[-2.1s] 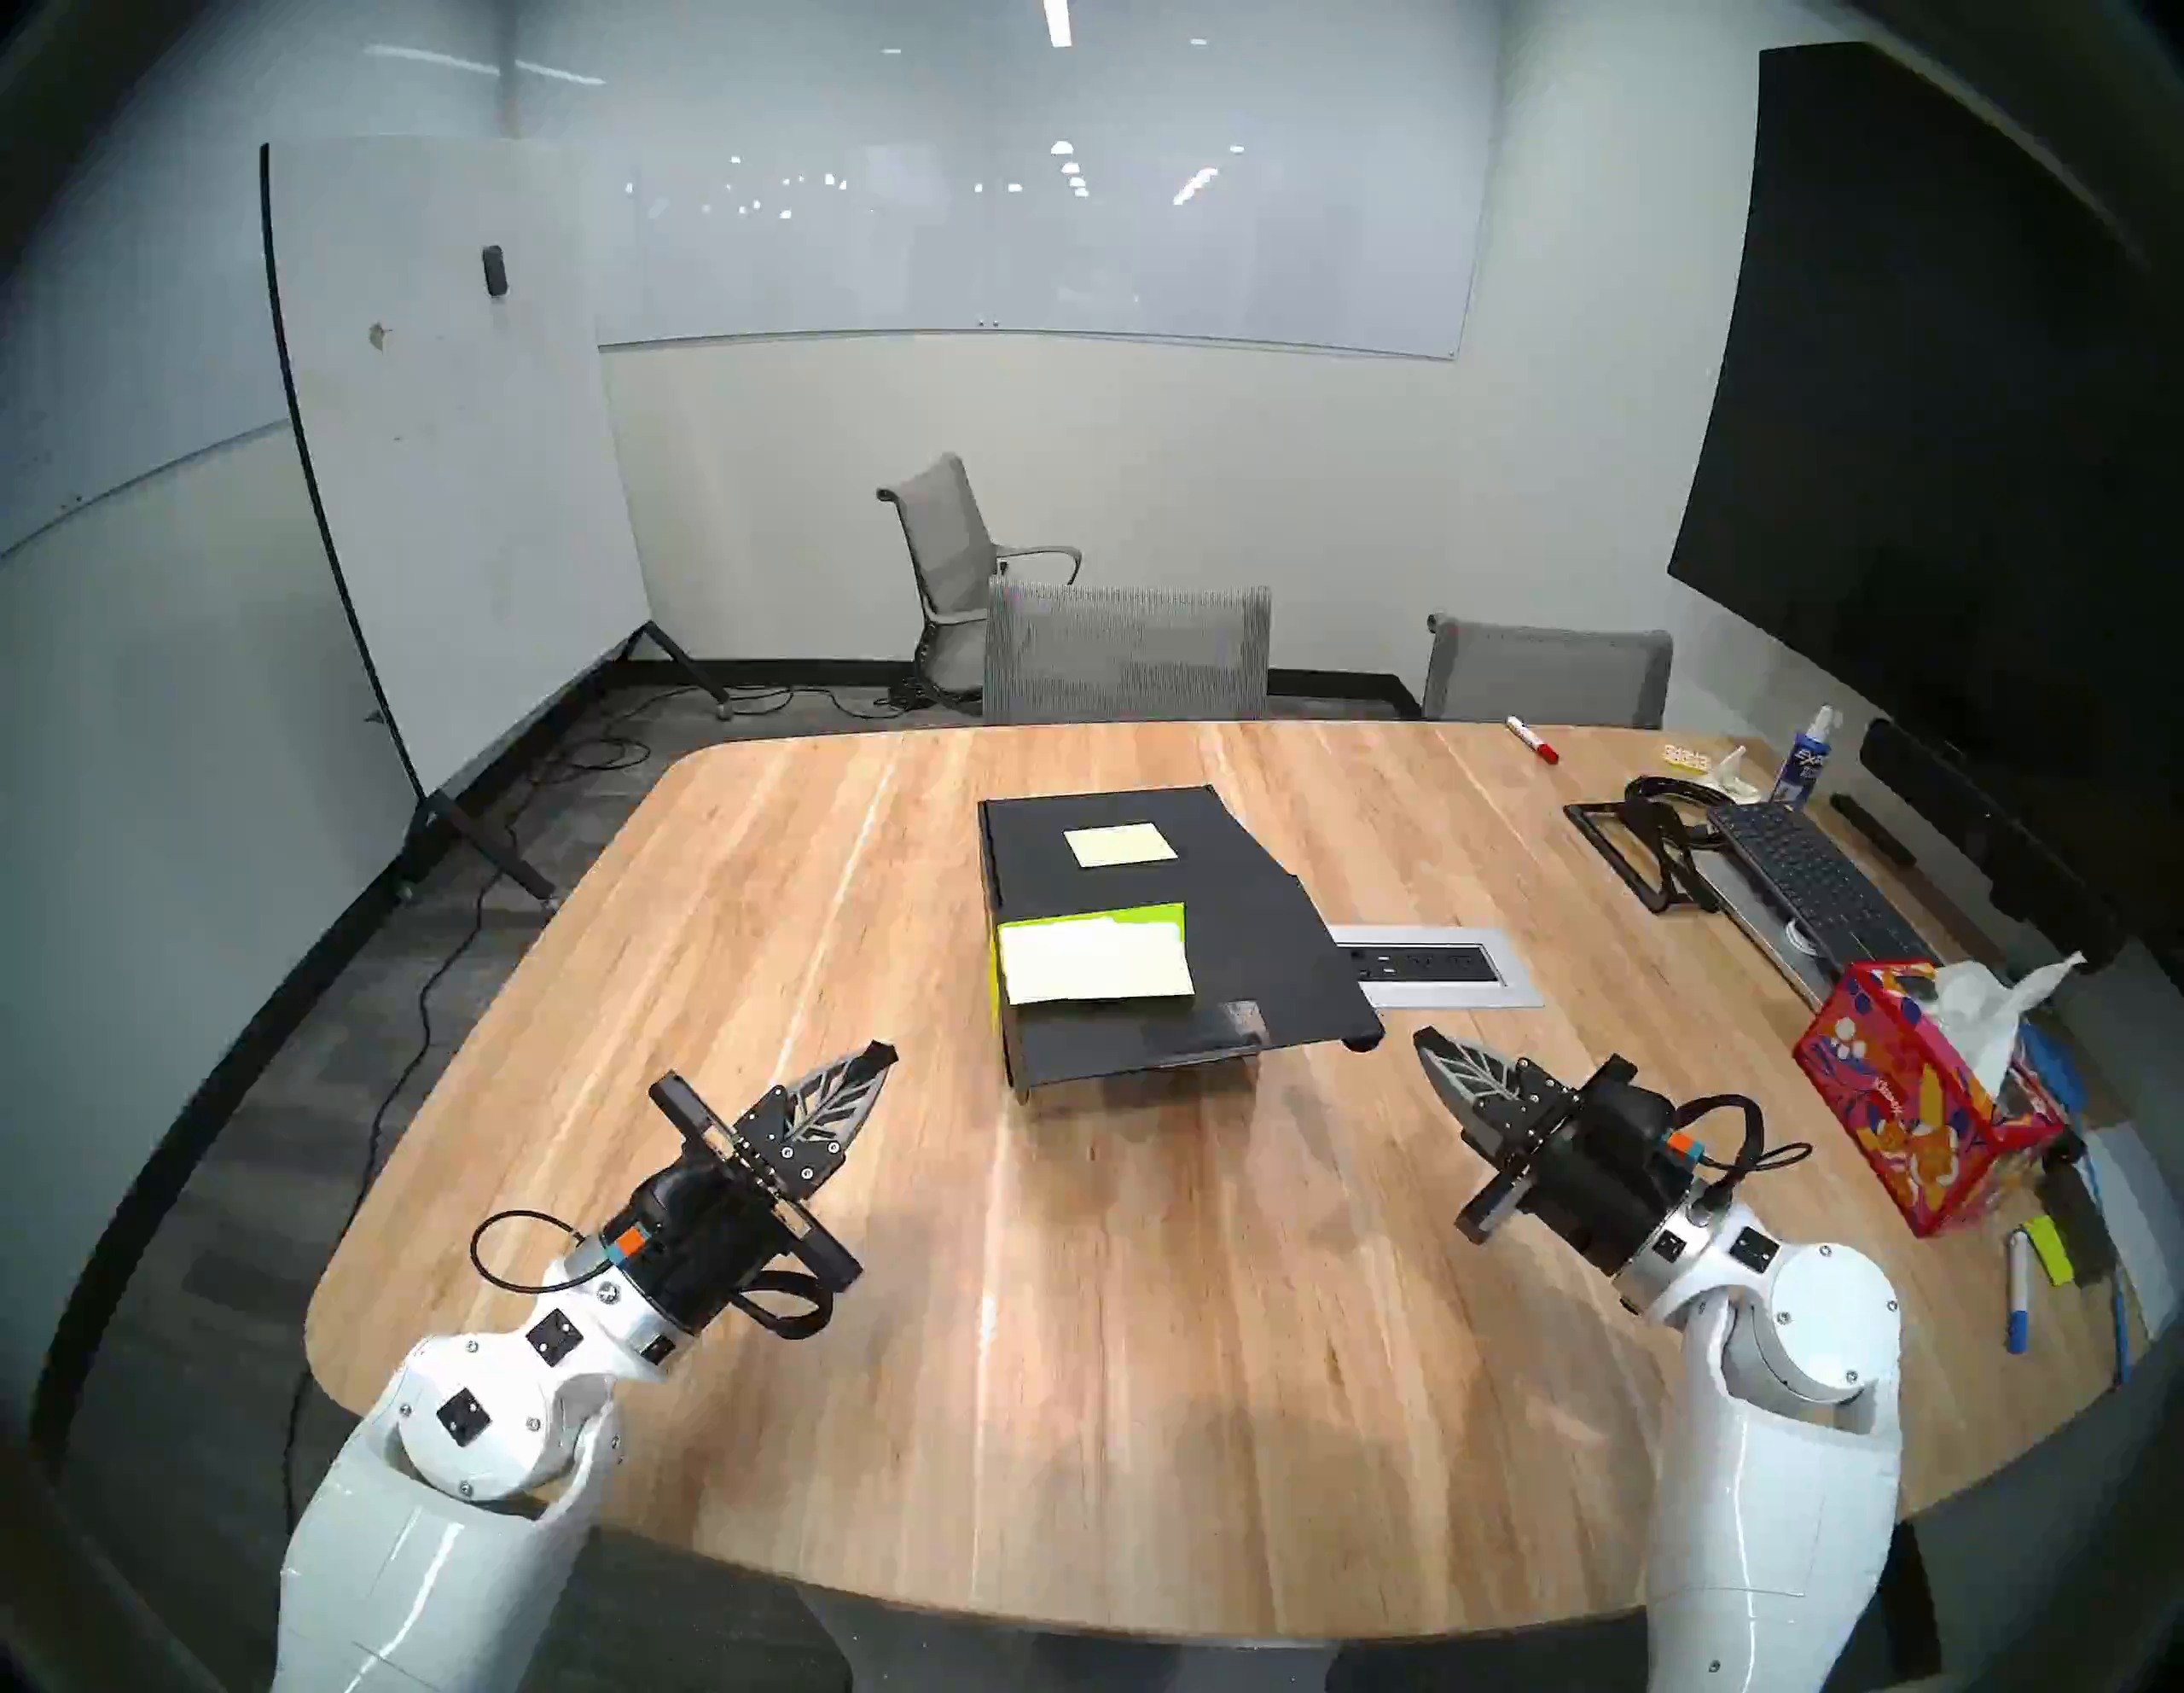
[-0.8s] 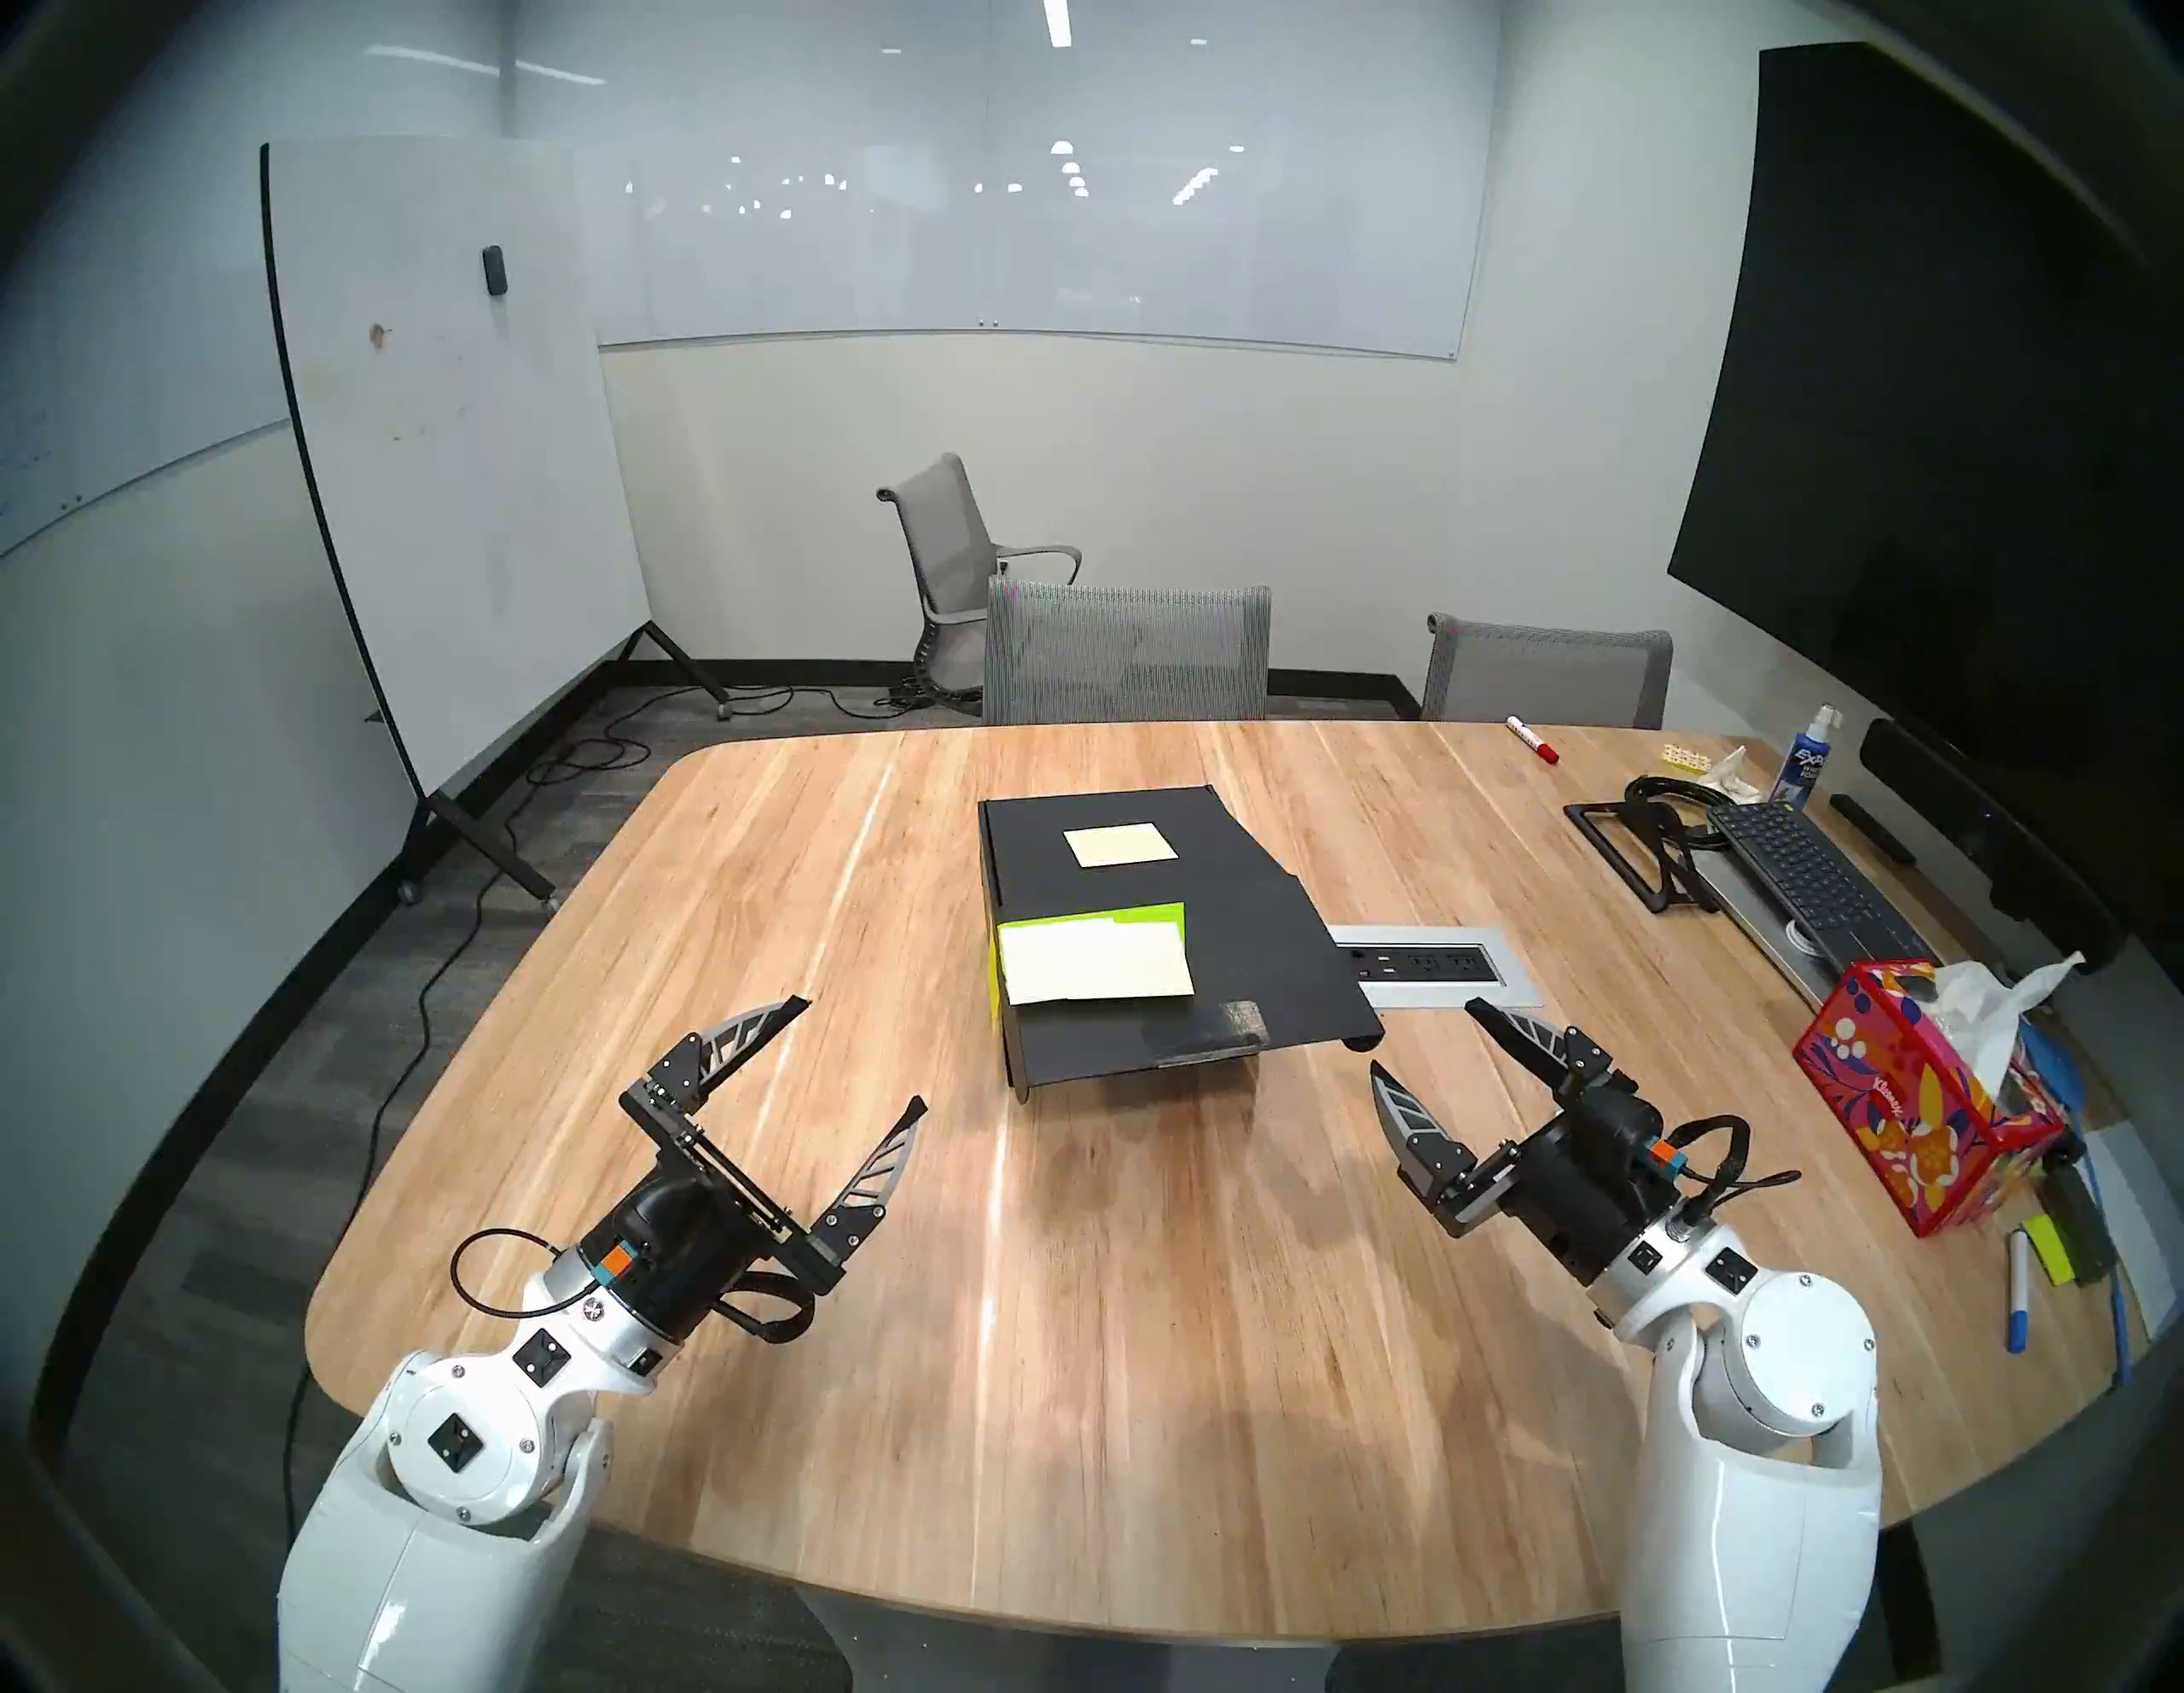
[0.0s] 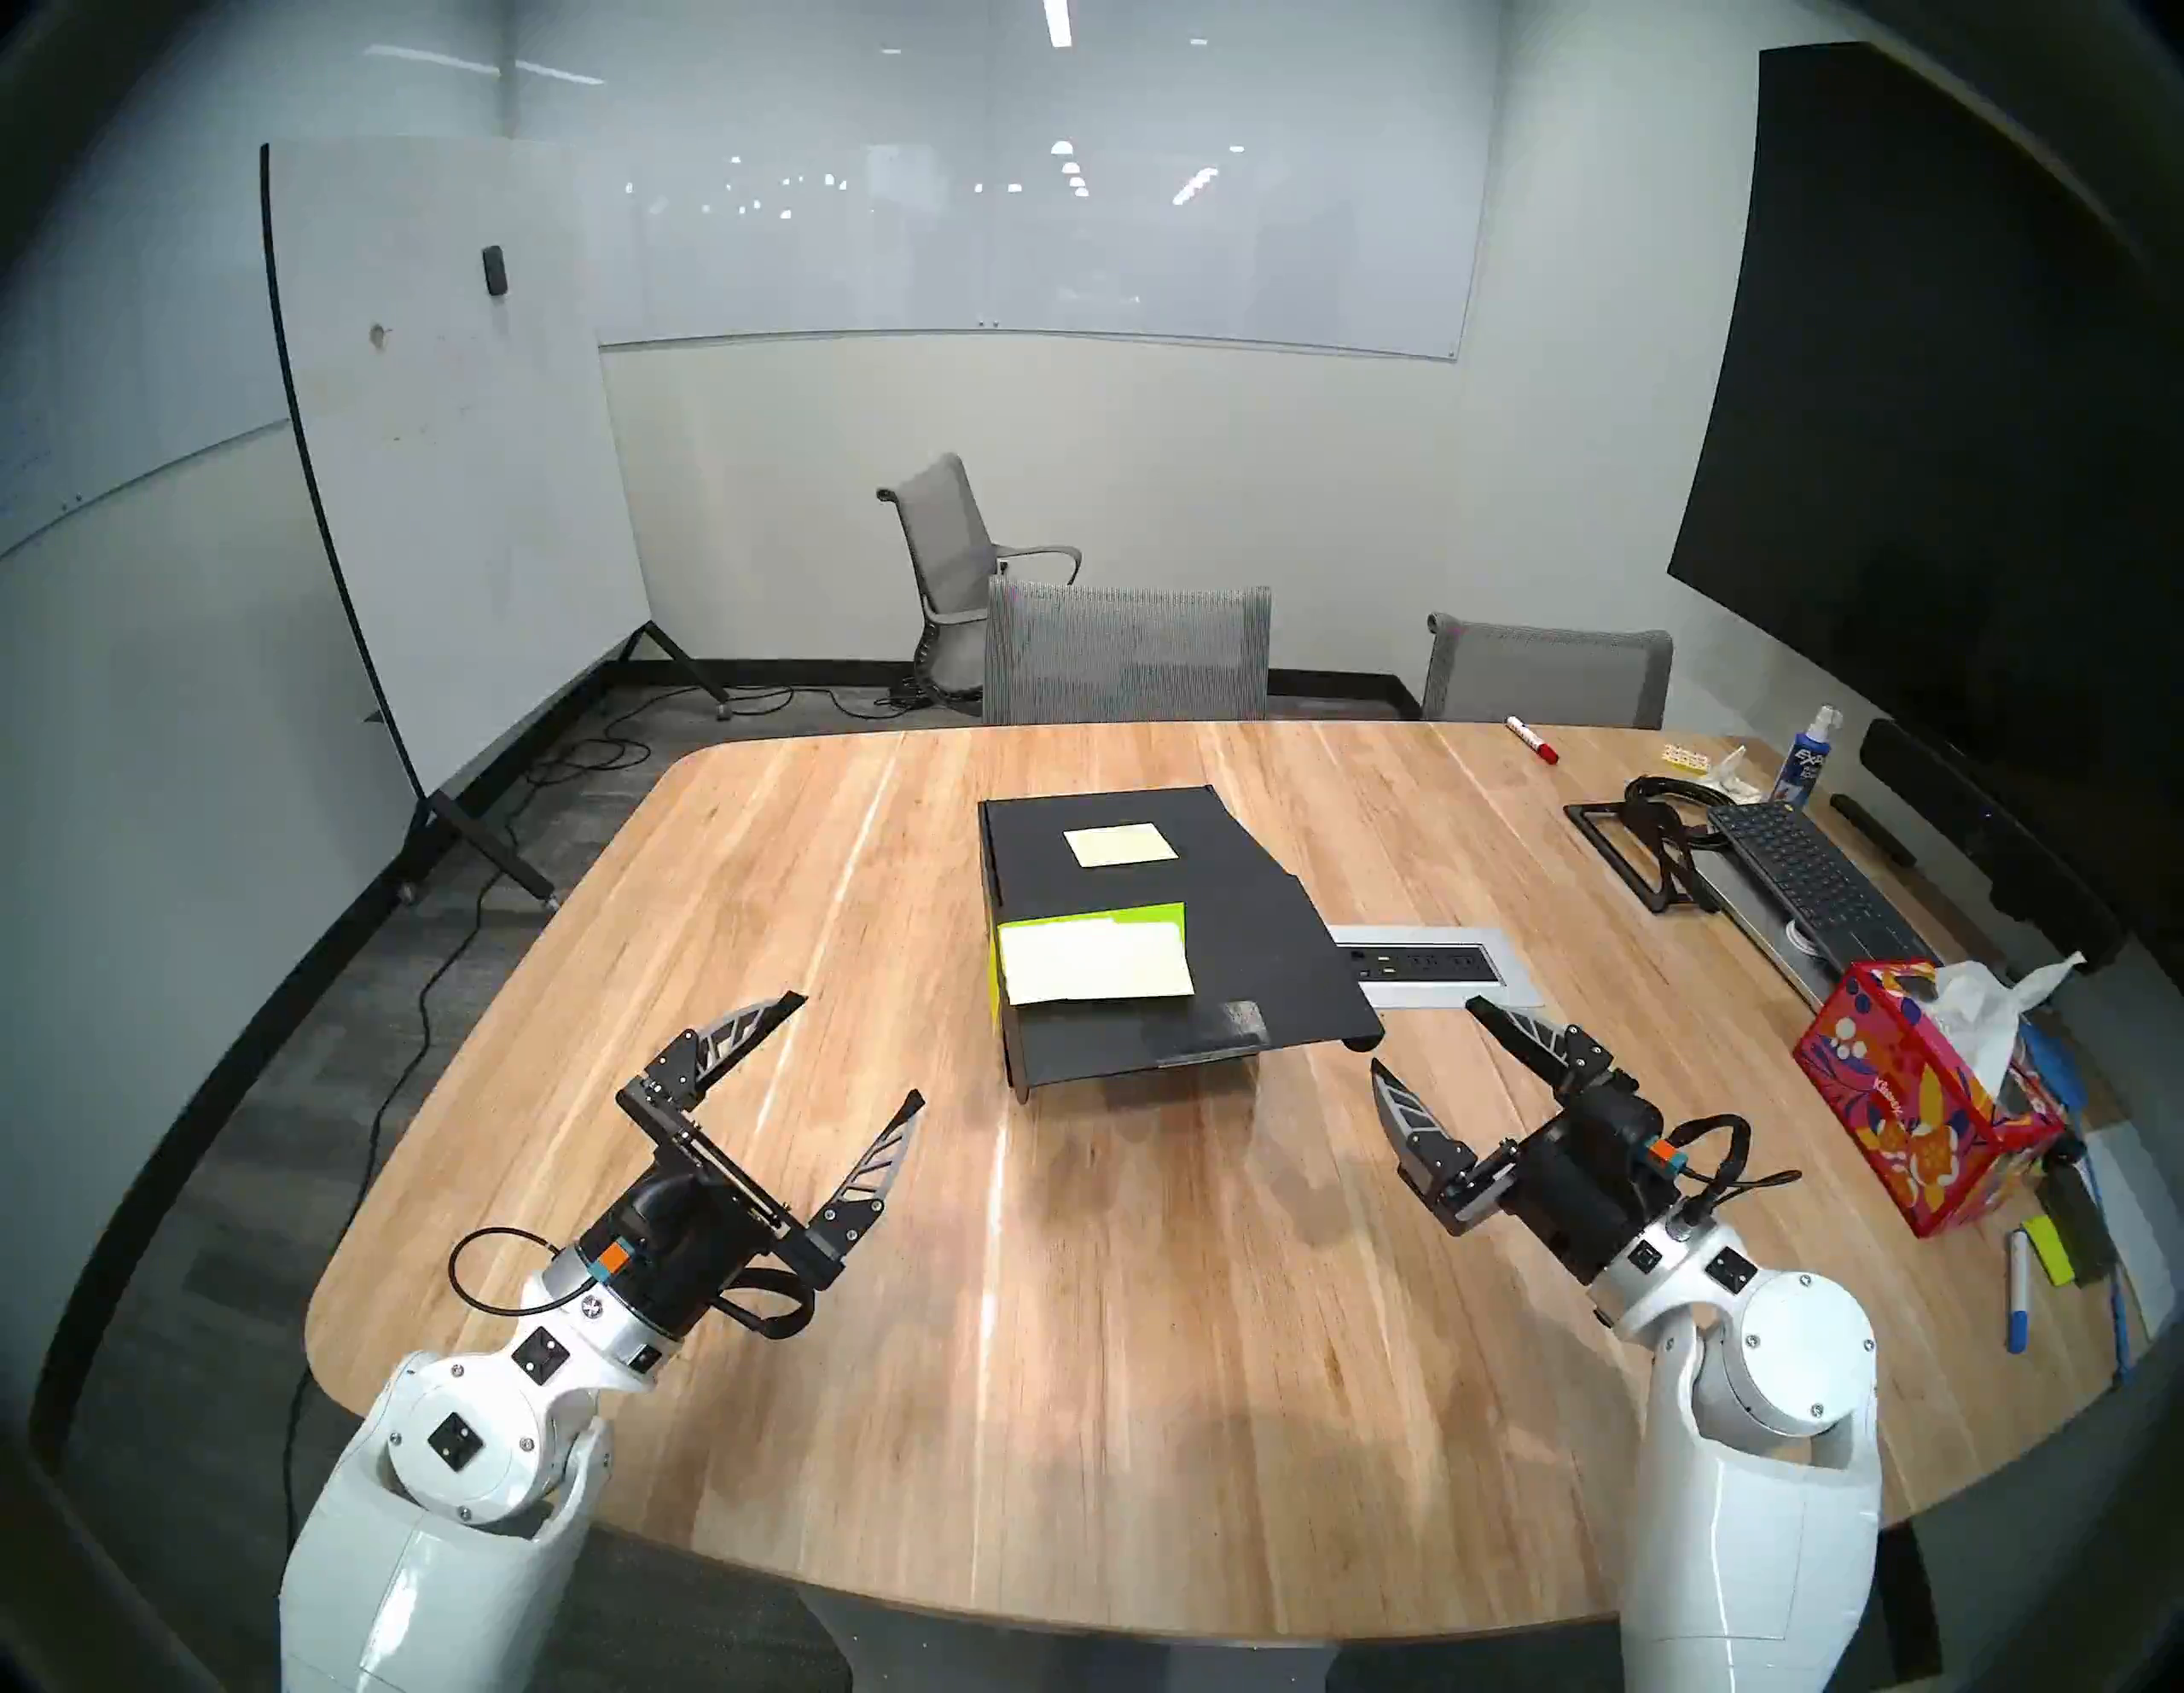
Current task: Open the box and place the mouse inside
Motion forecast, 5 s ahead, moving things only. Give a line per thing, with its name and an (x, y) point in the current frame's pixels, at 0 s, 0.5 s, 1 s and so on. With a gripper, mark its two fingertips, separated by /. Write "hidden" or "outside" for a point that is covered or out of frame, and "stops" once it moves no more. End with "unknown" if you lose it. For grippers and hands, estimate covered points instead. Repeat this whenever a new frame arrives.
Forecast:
robot's right gripper: (1462, 1005)/(1372, 1062) (1462, 1005)/(1372, 1061) (1462, 1005)/(1372, 1062) (1461, 1005)/(1372, 1062) (1446, 1006)/(1357, 1068) (1428, 1004)/(1338, 1066) (1420, 997)/(1329, 1058) (1401, 996)/(1329, 1043) (1392, 997)/(1339, 1032) (1383, 992)/(1320, 1034) (1365, 984)/(1307, 1020)

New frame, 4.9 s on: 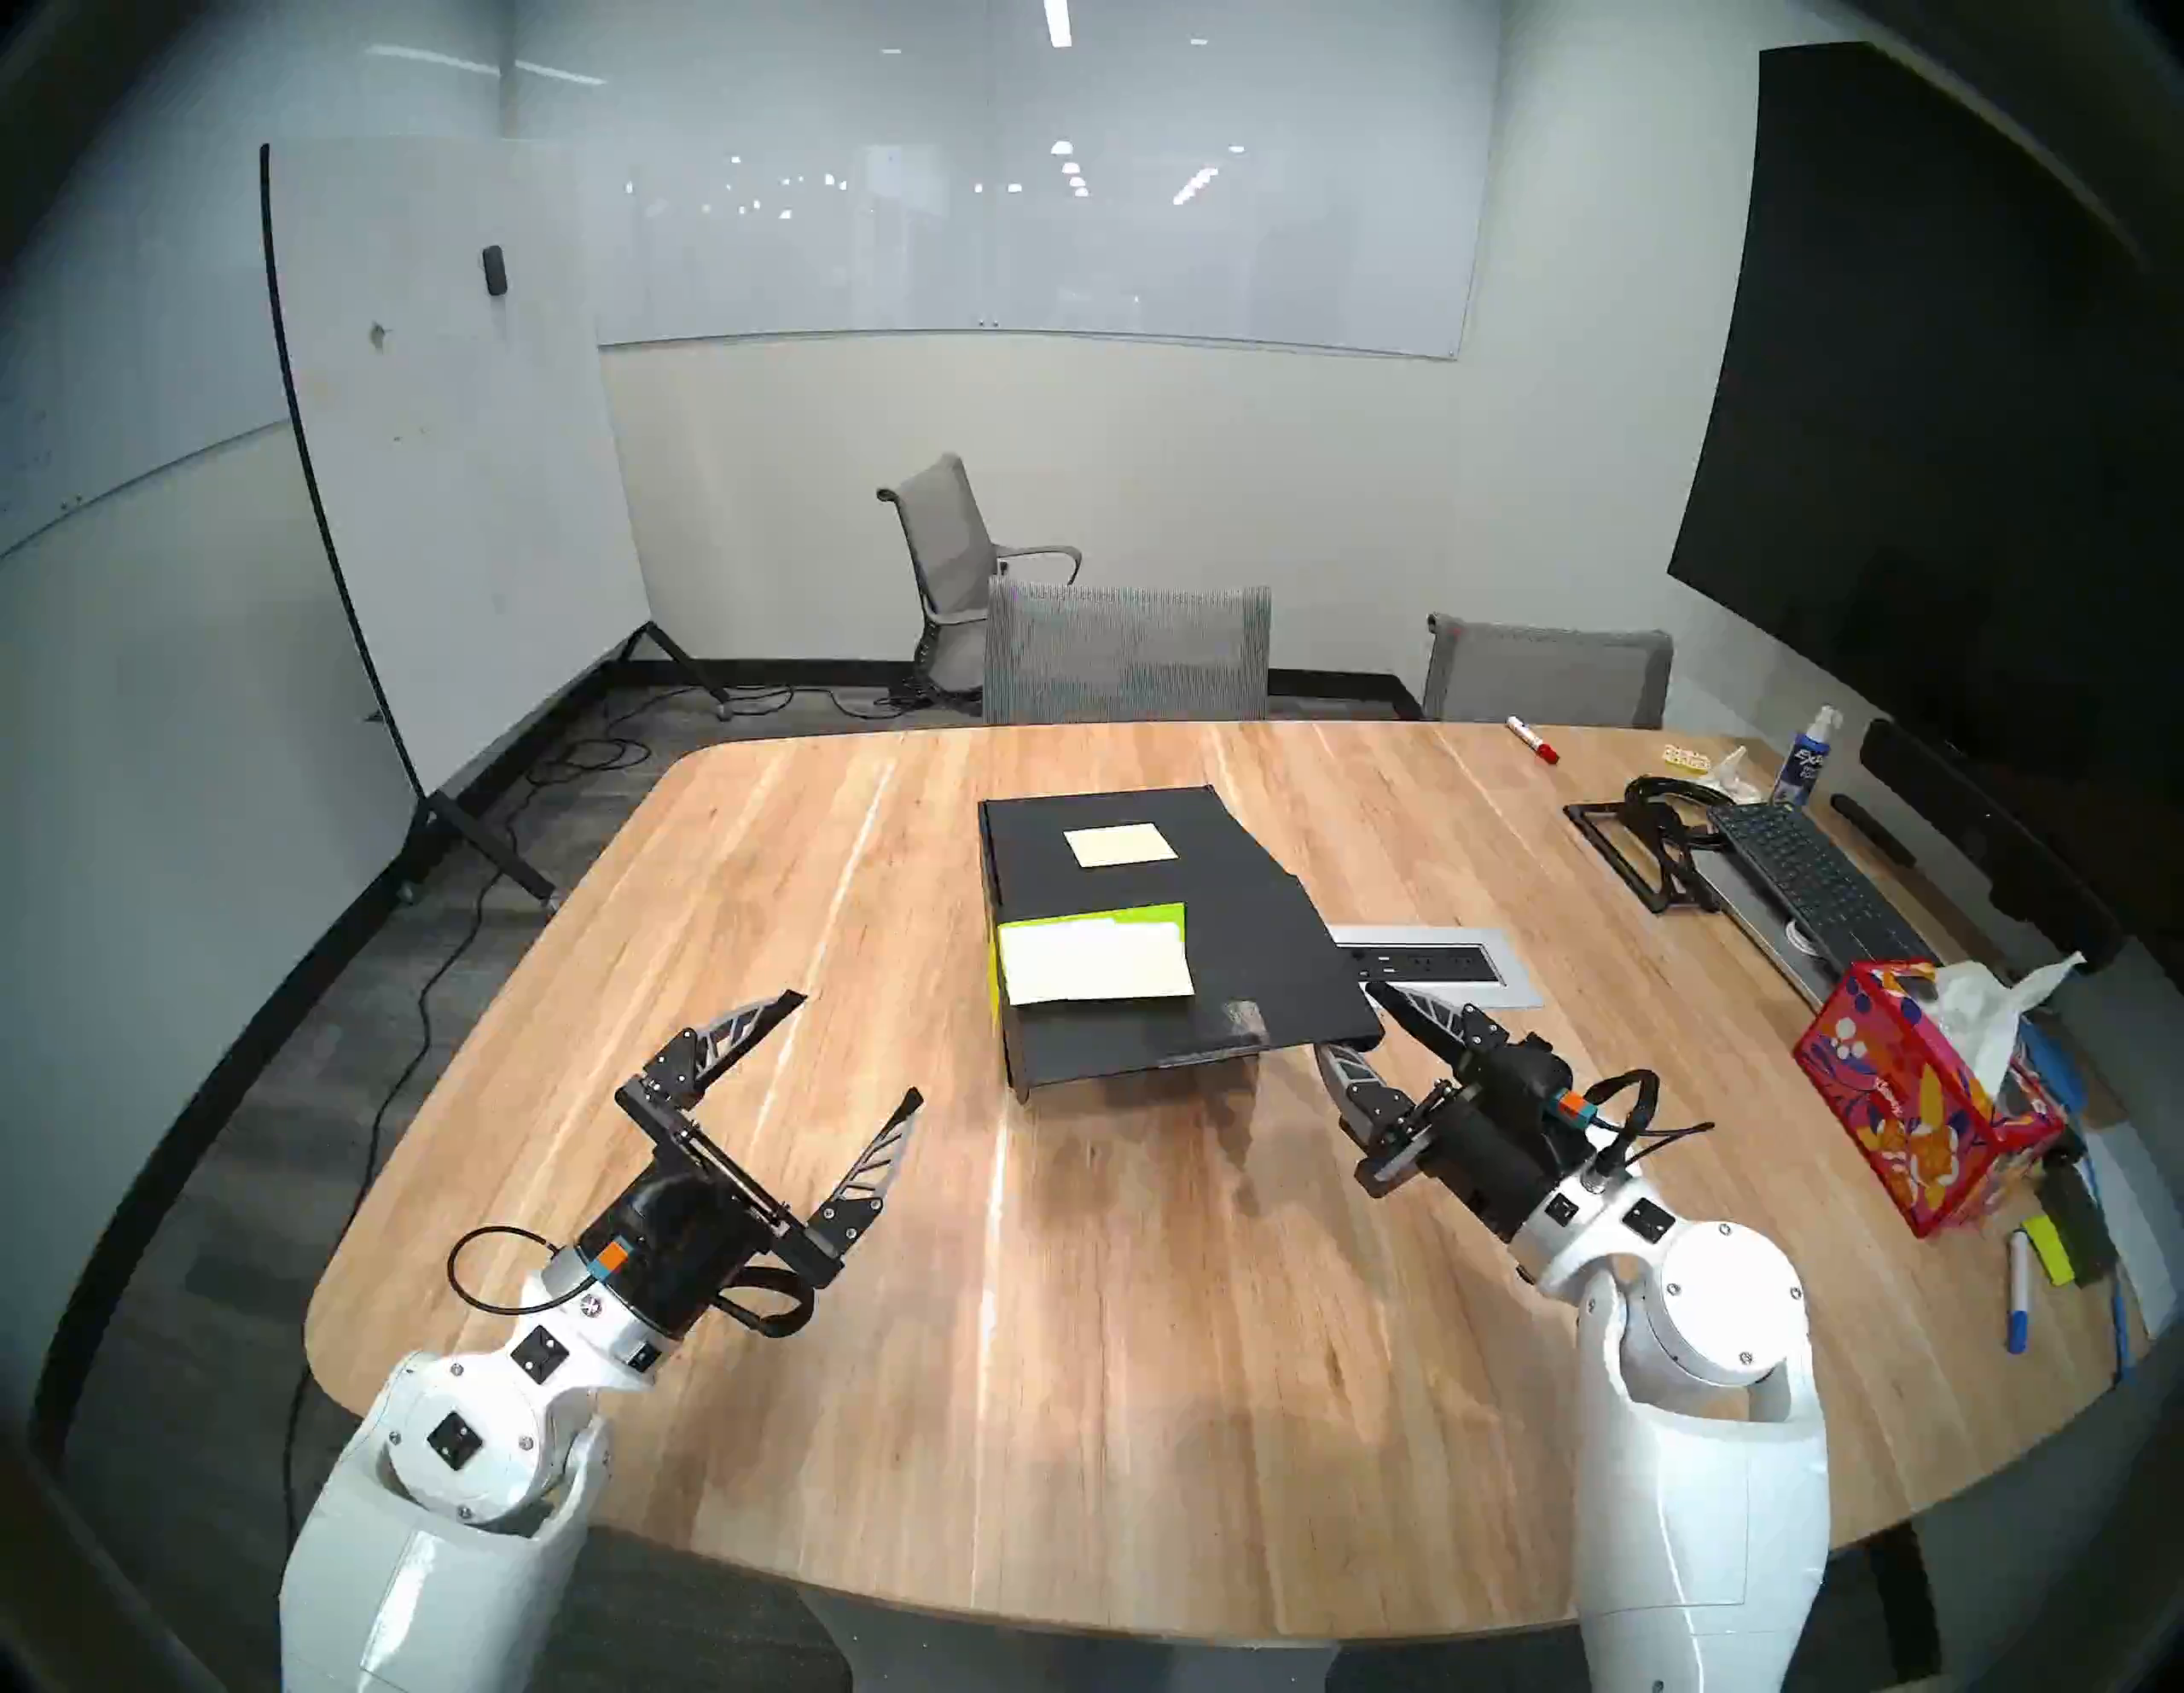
black cardboard box with hinged lid: (1143, 949) (1130, 970) (1123, 989) (1145, 1004) (1165, 1018) (1174, 1017) (1174, 1006) (1179, 1001) (1176, 995) stops
robot's right gripper: (1367, 986)/(1309, 1023) (1362, 980)/(1313, 1010) (1363, 1012)/(1360, 1014) (1409, 1026)/(1406, 1028) (1431, 1043)/(1428, 1045) (1434, 1014)/(1430, 1016) (1447, 971)/(1443, 973) (1471, 951)/(1467, 953) (1463, 931)/(1460, 933) (1446, 906)/(1442, 907) (1440, 892)/(1436, 894)

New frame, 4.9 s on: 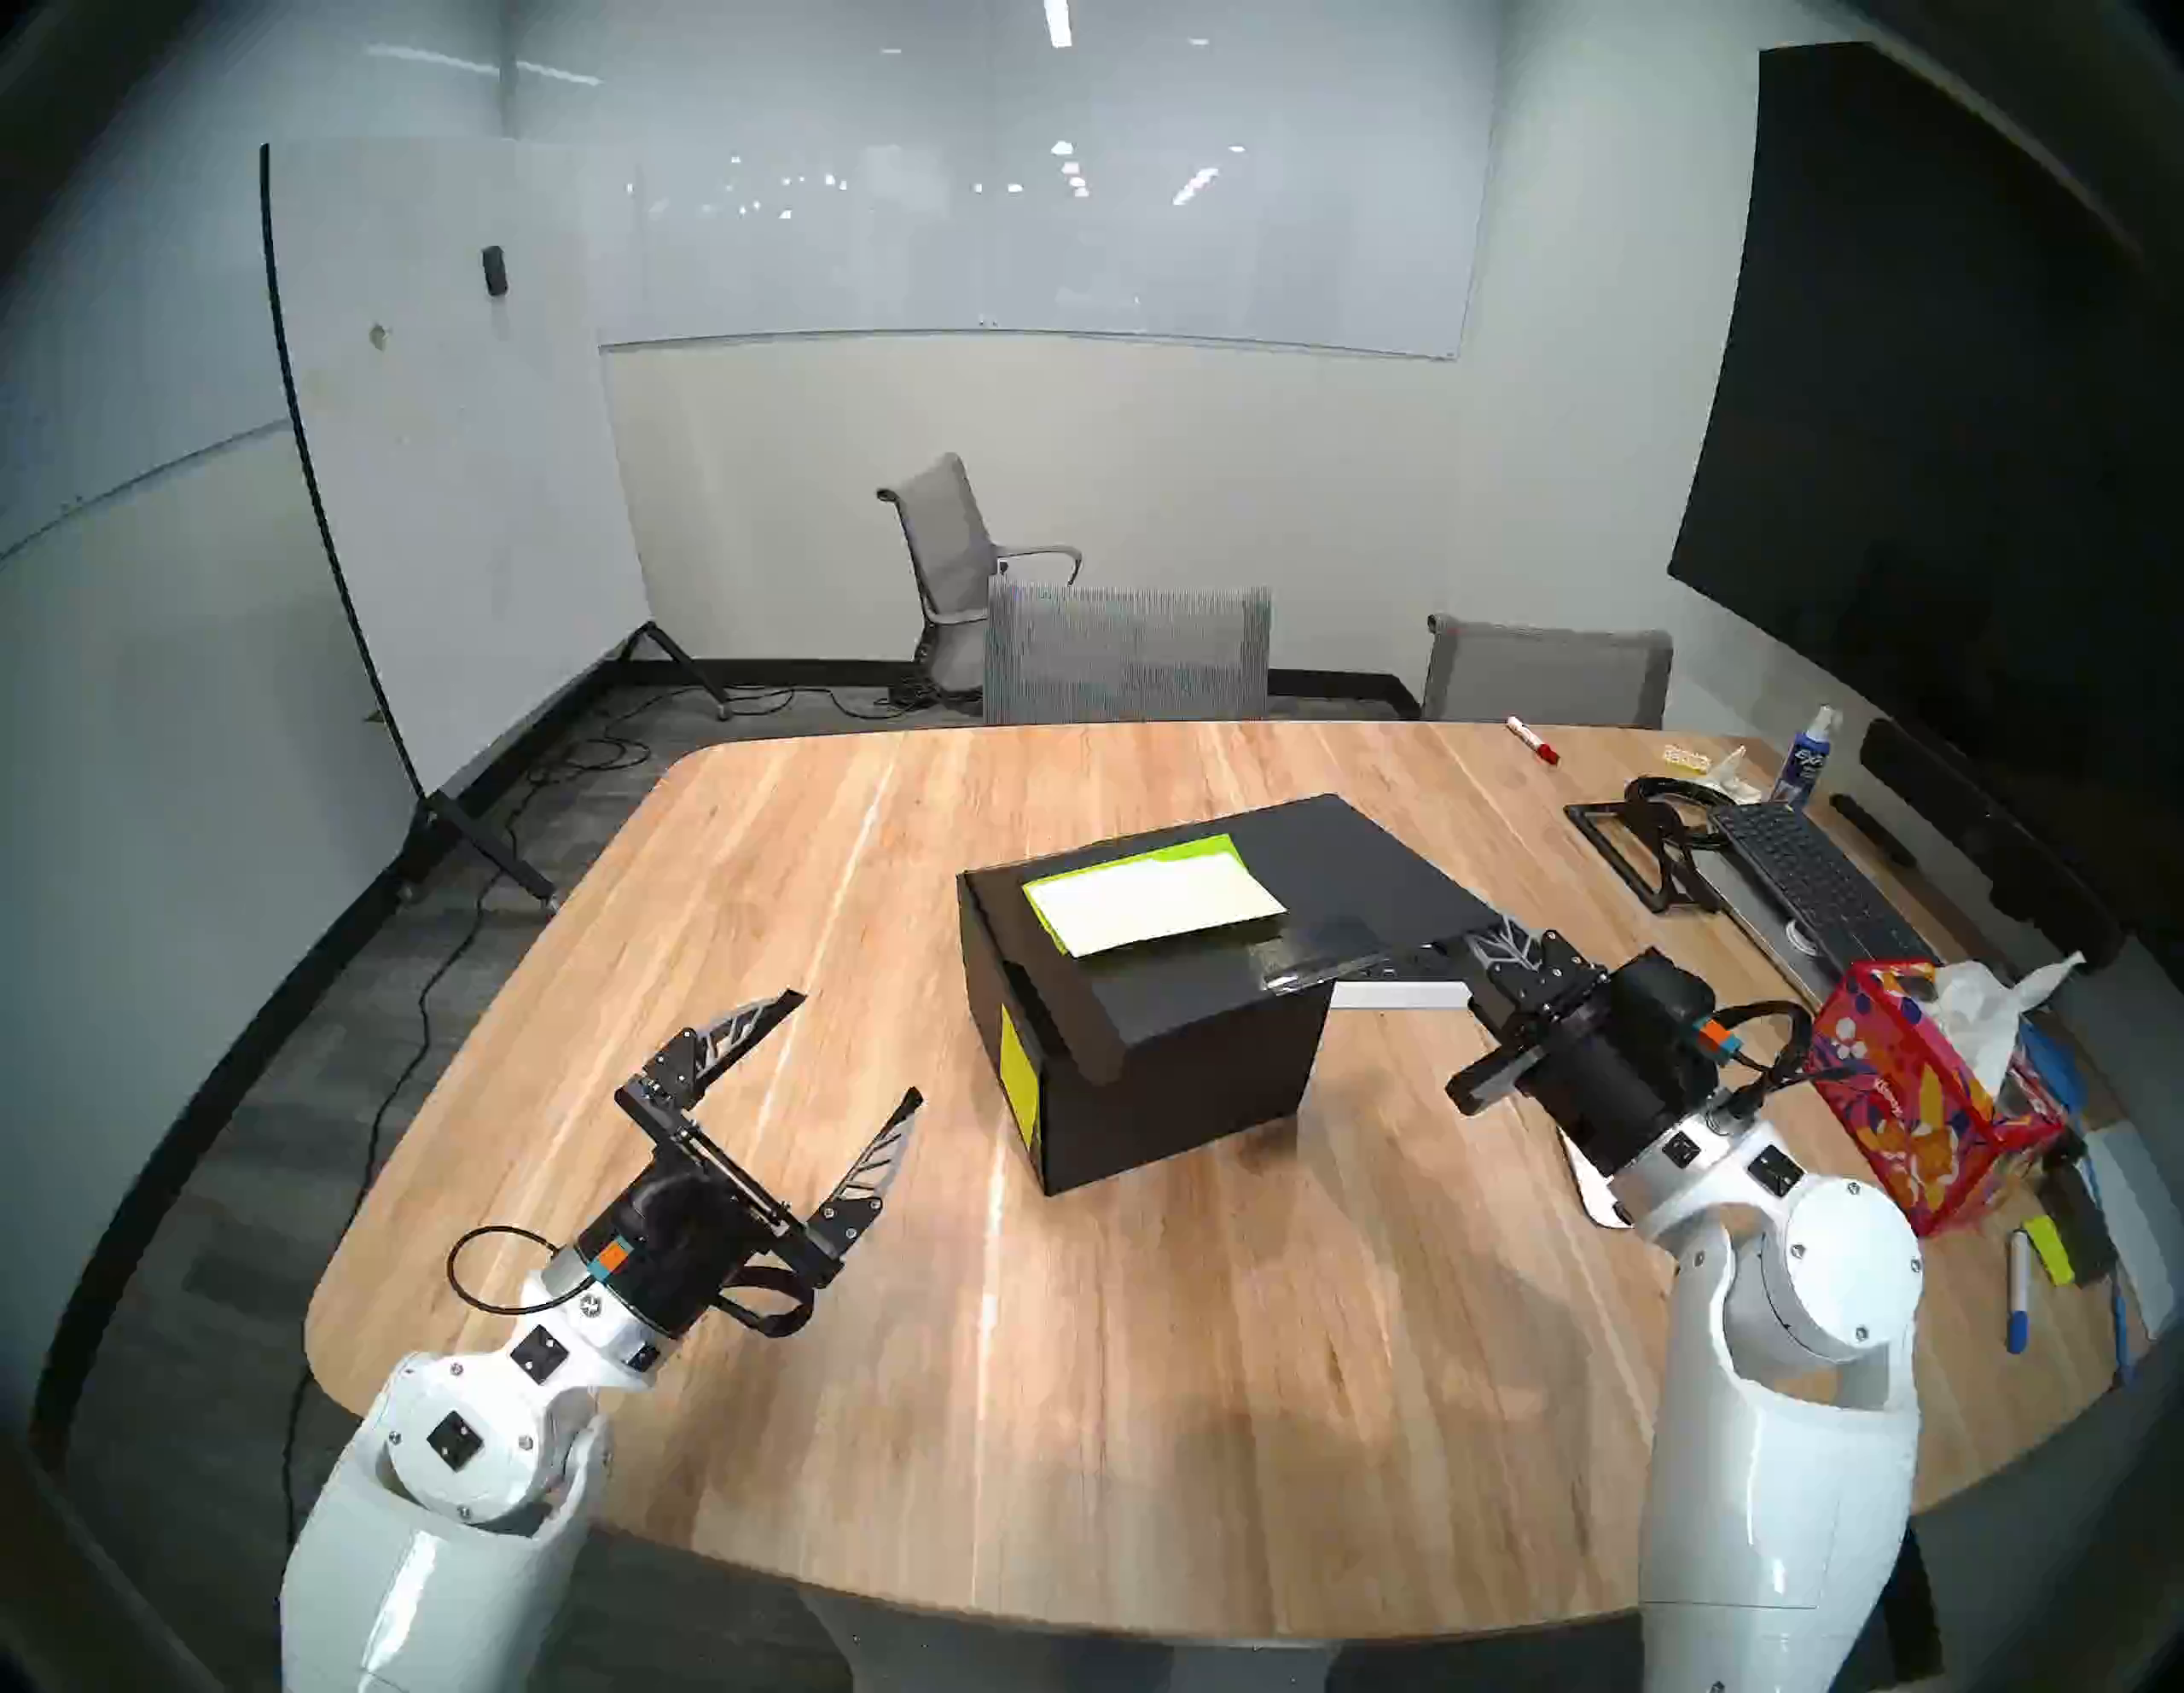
black cardboard box with hinged lid: (1167, 983) (1162, 972) (1158, 961) (1154, 952) (1151, 943) (1147, 934) (1147, 926) (1142, 920) (1134, 915) (1121, 908) (1115, 908)
robot's right gripper: (1439, 897)/(1435, 899) (1434, 867)/(1431, 869) (1418, 834)/(1414, 836) (1415, 810)/(1411, 812) (1418, 783)/(1415, 785) (1393, 762)/(1389, 764) (1384, 741)/(1380, 742) (1381, 717)/(1377, 718) (1353, 705)/(1349, 707) (1317, 704)/(1313, 706) (1318, 683)/(1314, 684)

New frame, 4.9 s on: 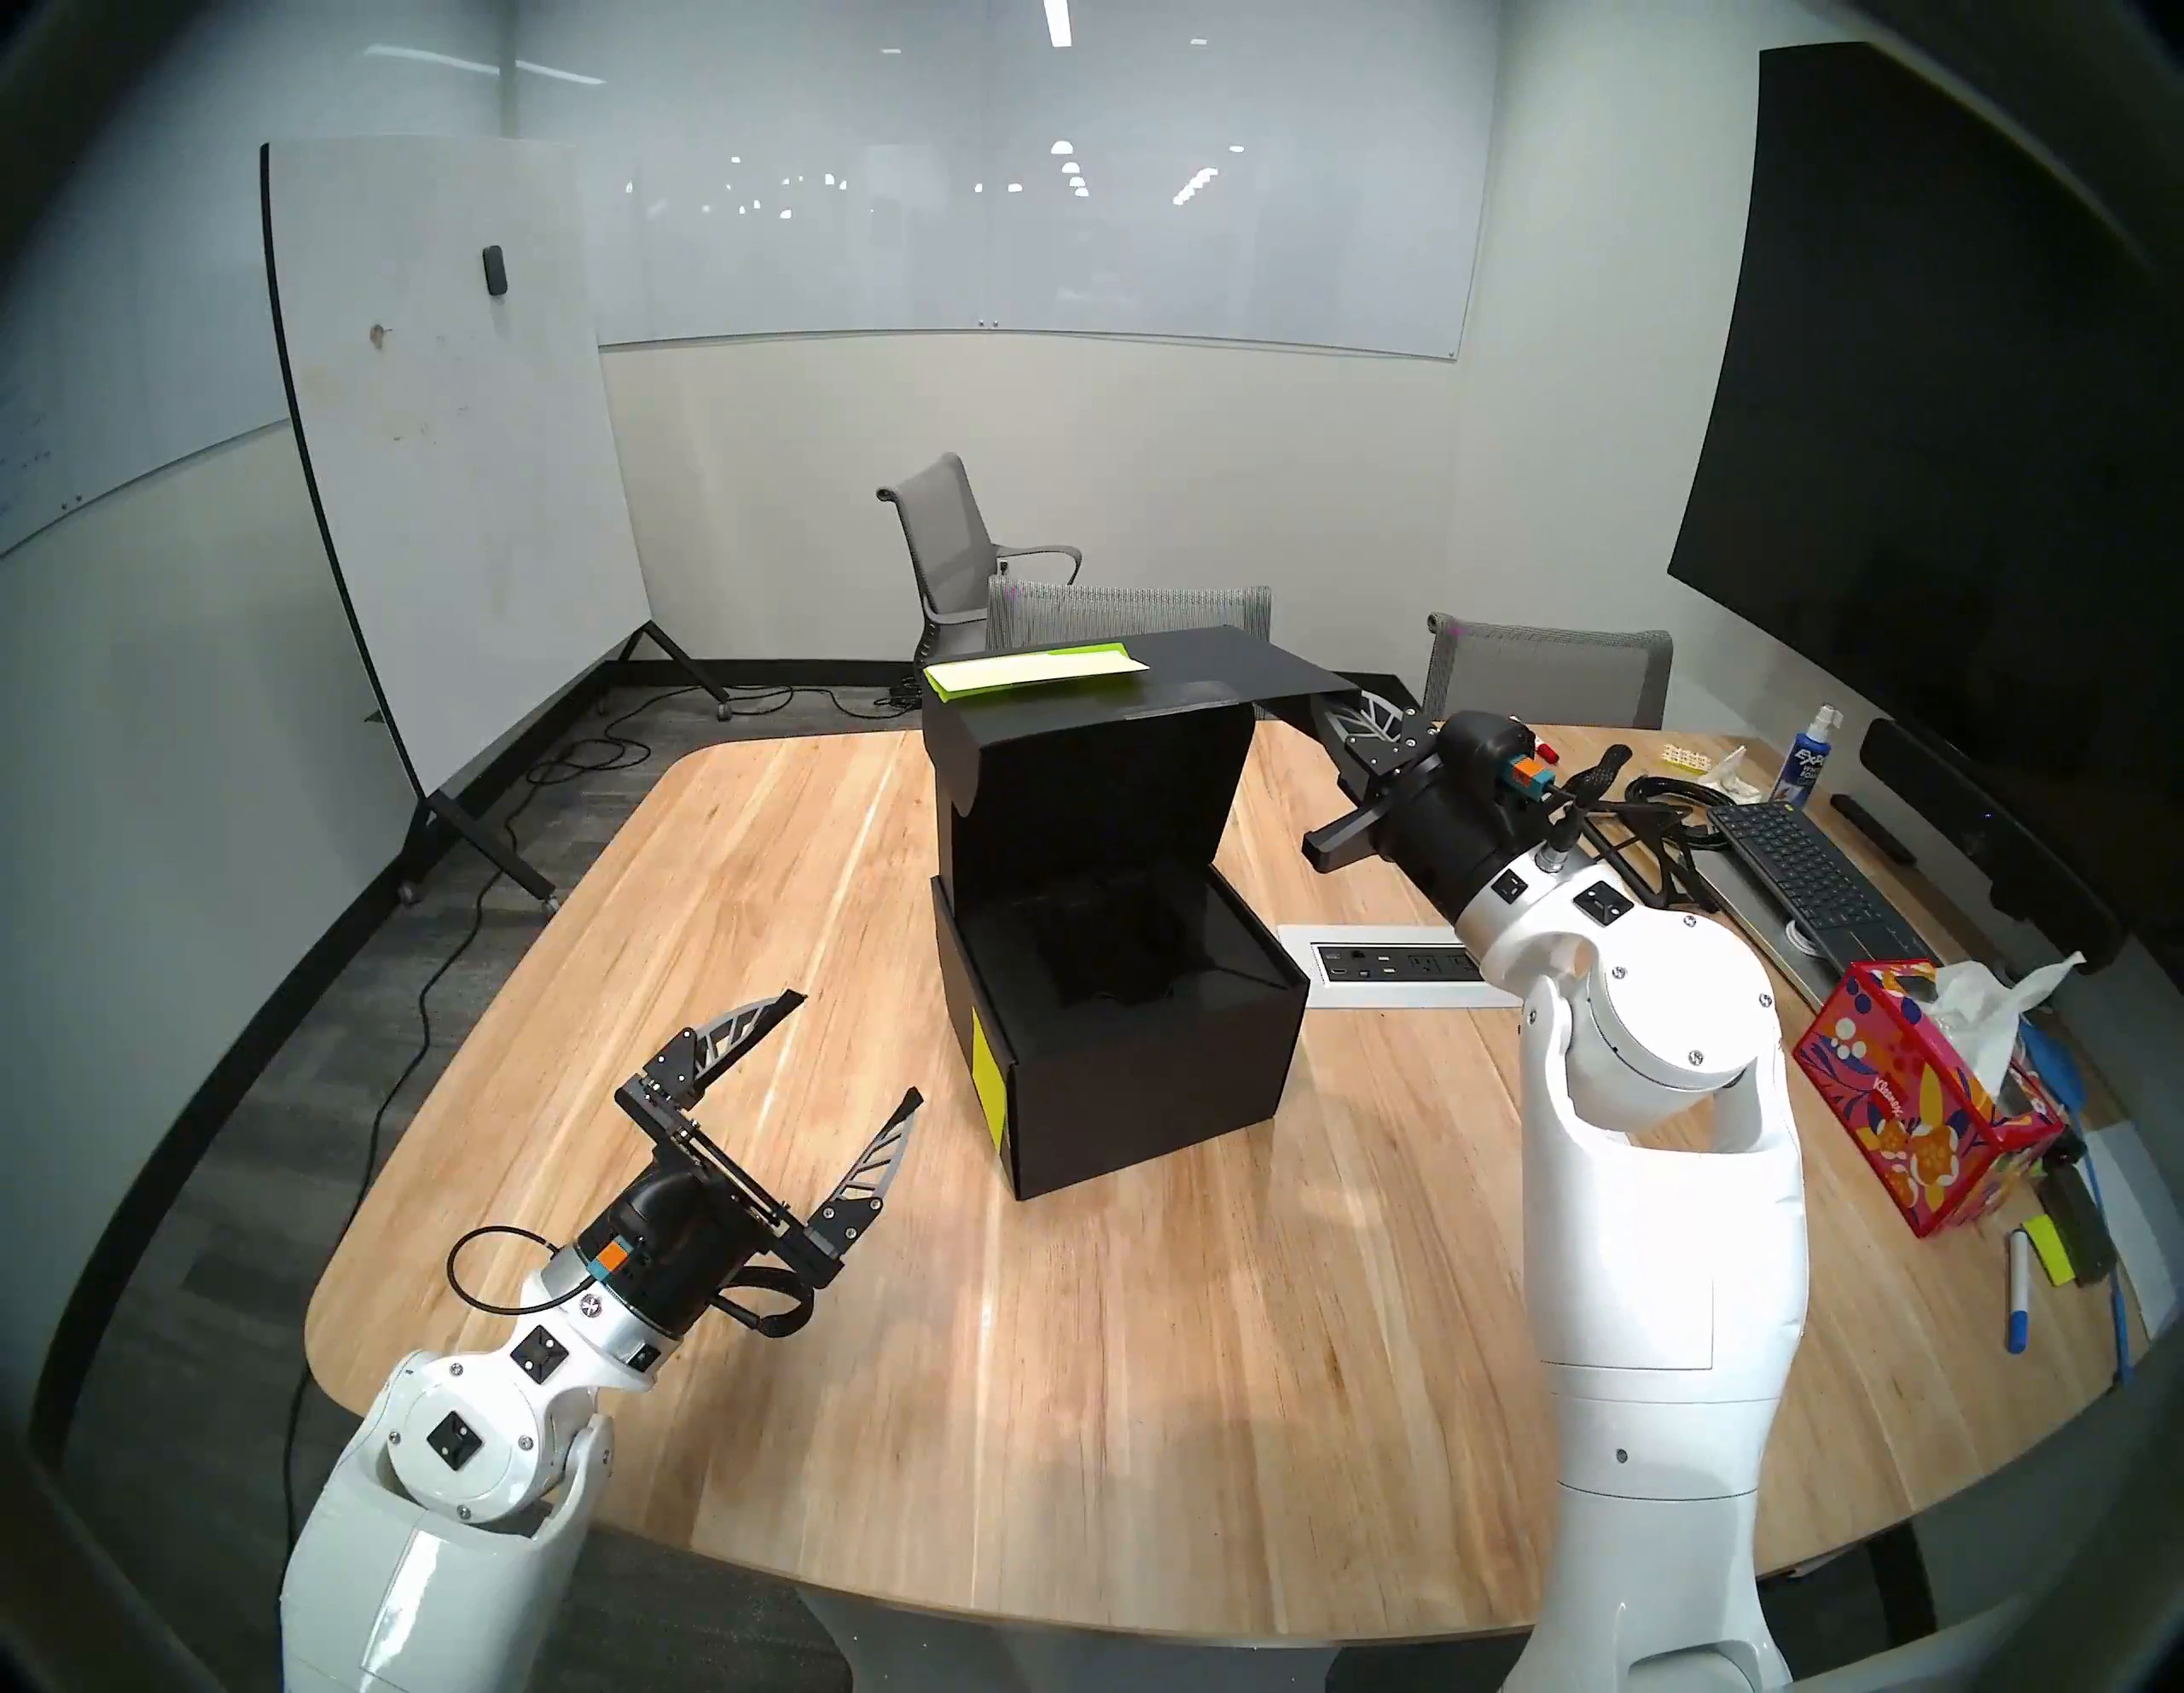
robot's left gripper: (810, 994)/(913, 1083) (810, 994)/(913, 1083) (809, 994)/(913, 1083) (822, 989)/(922, 1080) (864, 951)/(958, 1039) (912, 948)/(998, 1035) (931, 930)/(1015, 1014) (940, 923)/(1022, 999) (944, 930)/(1022, 1008) stops

